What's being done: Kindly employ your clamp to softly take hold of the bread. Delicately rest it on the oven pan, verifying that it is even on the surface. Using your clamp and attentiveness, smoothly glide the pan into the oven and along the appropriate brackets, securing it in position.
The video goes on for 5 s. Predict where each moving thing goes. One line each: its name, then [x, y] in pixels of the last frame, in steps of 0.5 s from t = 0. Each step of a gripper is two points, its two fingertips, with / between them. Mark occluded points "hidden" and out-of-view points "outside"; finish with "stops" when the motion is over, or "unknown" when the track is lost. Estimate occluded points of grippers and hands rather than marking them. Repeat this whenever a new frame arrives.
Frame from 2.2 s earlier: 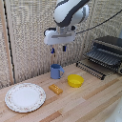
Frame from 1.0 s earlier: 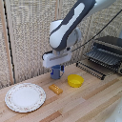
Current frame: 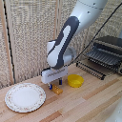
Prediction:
golden bread roll: [56, 89] [55, 89] [55, 89] [55, 86] [55, 76] [57, 66] [59, 57] [61, 48] [70, 46] [80, 43] [86, 41]
gripper: [61, 84]/[52, 88] [59, 87]/[51, 91] [59, 88]/[51, 92] [57, 86]/[51, 88] [58, 75]/[51, 77] [60, 64]/[53, 65] [63, 55]/[55, 54] [66, 48]/[59, 47] [77, 43]/[70, 41] [87, 43]/[81, 41] [91, 43]/[85, 40]

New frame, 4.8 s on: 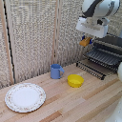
golden bread roll: [85, 42] [87, 40] [91, 39] [96, 42] [99, 46] [102, 50] [103, 52] [101, 56] stops
gripper: [90, 43]/[84, 41] [90, 41]/[85, 39] [96, 40]/[91, 38] [102, 43]/[97, 42] [105, 47]/[100, 45] [108, 51]/[103, 49] [110, 52]/[104, 50] [110, 52]/[102, 50] [107, 46]/[98, 44] [107, 34]/[98, 32] [107, 34]/[97, 33]

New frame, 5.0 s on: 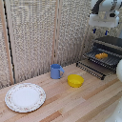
gripper: [107, 34]/[97, 33] [108, 34]/[97, 35] [109, 35]/[97, 37] [108, 32]/[96, 35] [106, 28]/[95, 32] [106, 25]/[96, 31] [104, 24]/[95, 31] [103, 24]/[94, 32] [99, 25]/[92, 35] [92, 32]/[87, 41] [87, 38]/[84, 47]

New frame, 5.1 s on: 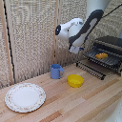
gray ridged oven pan: [104, 57] [104, 57] [104, 57] [104, 57] [104, 57] [104, 57] [105, 56] [105, 56] [105, 56] [107, 55] [110, 54]
gripper: [87, 40]/[83, 49] [91, 44]/[87, 53] [96, 49]/[92, 57] [100, 52]/[96, 61] [101, 57]/[98, 66] [103, 58]/[99, 66] [101, 61]/[100, 65] [100, 63]/[100, 64] [101, 60]/[101, 60] [102, 59]/[102, 59] [105, 59]/[105, 60]

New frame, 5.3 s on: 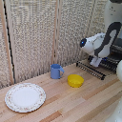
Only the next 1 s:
gripper: [108, 59]/[108, 59] [110, 58]/[110, 58] [112, 56]/[109, 60]

